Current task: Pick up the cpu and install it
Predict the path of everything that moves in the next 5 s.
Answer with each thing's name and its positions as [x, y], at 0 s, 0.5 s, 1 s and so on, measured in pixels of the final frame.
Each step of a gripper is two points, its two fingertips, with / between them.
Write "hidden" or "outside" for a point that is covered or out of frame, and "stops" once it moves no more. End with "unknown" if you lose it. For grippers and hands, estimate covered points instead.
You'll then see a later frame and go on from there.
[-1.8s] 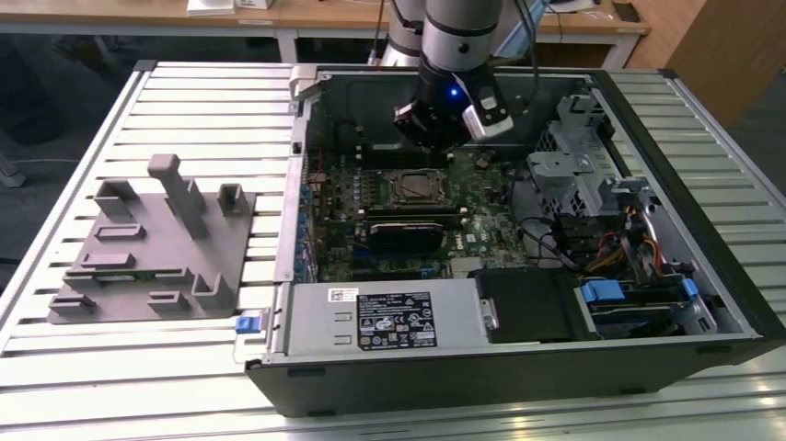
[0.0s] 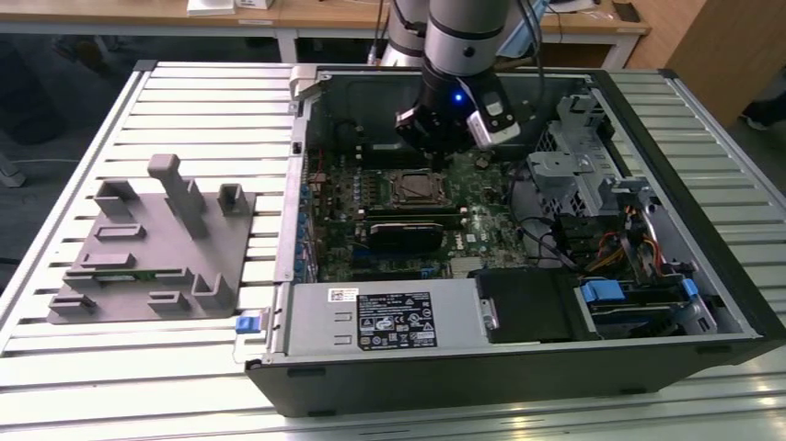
gripper: [435, 174]/[434, 174] [435, 178]/[435, 178] [436, 182]/[435, 182] [435, 183]/[435, 183] [434, 185]/[434, 185] [432, 186]/[431, 186] [428, 187]/[427, 187] [426, 190]/[426, 190] [424, 191]/[424, 191] [424, 193]/[423, 193] [418, 194]/[417, 194]

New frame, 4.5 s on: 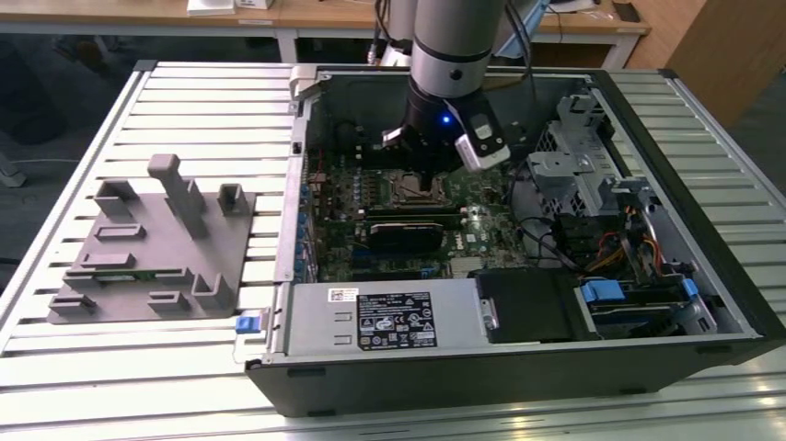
gripper: [424, 193]/[423, 193] [418, 194]/[417, 194] [413, 195]/[413, 195] [413, 195]/[413, 195] [413, 197]/[413, 197] [413, 199]/[412, 199] [412, 201]/[412, 201] [411, 203]/[410, 203] stops

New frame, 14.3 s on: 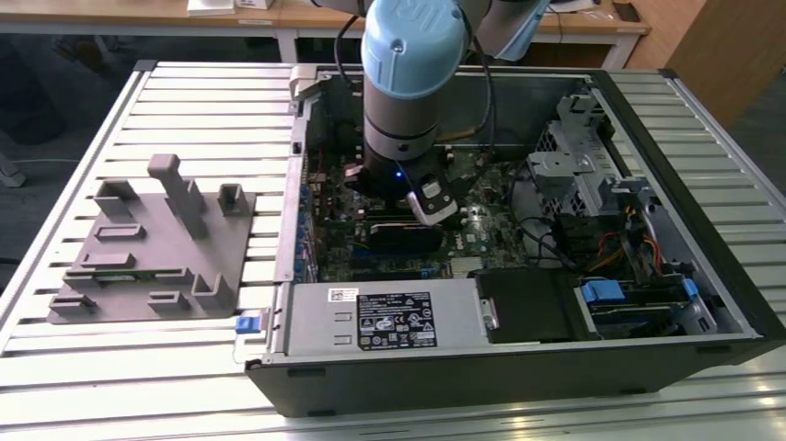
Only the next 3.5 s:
gripper: [390, 210]/[390, 210] [390, 209]/[389, 209] [390, 206]/[389, 206] [390, 202]/[389, 202] [390, 198]/[390, 198] [390, 194]/[390, 194] stops

